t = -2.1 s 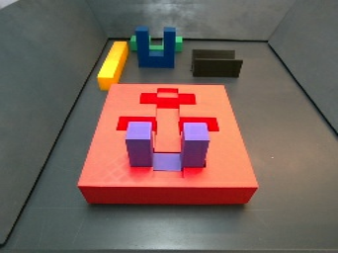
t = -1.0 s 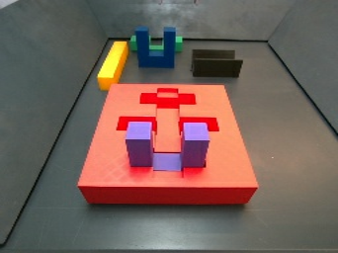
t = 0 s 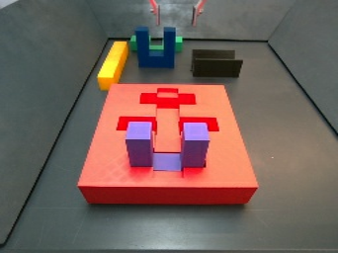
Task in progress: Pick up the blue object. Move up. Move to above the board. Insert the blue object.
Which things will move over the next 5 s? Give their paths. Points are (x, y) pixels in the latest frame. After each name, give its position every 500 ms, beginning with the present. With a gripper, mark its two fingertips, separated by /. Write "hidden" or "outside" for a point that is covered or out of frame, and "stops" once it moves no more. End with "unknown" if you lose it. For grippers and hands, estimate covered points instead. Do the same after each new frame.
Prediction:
blue U-shaped block: (156, 48) (156, 48) (156, 48) (156, 48) (156, 48) (154, 48) (155, 48) (155, 49) (154, 45) (152, 19) (151, 0)
gripper: (193, 23)/(159, 22) (187, 27)/(155, 26) (187, 30)/(155, 29) (185, 35)/(154, 34) (184, 39)/(152, 38) (174, 40)/(160, 39) (175, 39)/(161, 39) (176, 41)/(162, 40) (176, 40)/(161, 39) (177, 12)/(162, 12) outside

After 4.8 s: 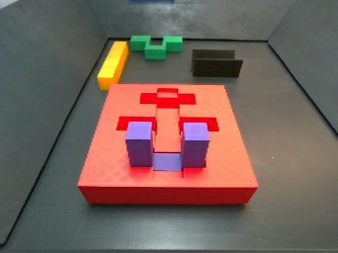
blue U-shaped block: (151, 0) hidden hidden hidden (164, 0) (179, 5) (194, 21) (191, 38) (183, 52) (174, 66) (172, 71)
gripper: outside outside outside outside outside outside (236, 4)/(209, 5) (229, 23)/(204, 25) (215, 38)/(192, 39) (206, 52)/(183, 53) (204, 57)/(181, 59)

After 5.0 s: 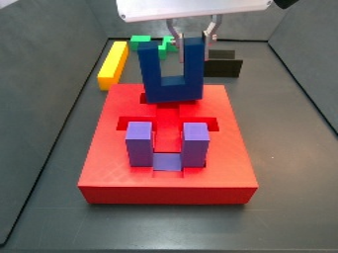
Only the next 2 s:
blue U-shaped block: (172, 71) (170, 72) (168, 74) (166, 78) (165, 82)
gripper: (204, 57)/(181, 59) (202, 58)/(180, 60) (200, 61)/(178, 62) (197, 65)/(175, 67) (196, 72)/(175, 73)

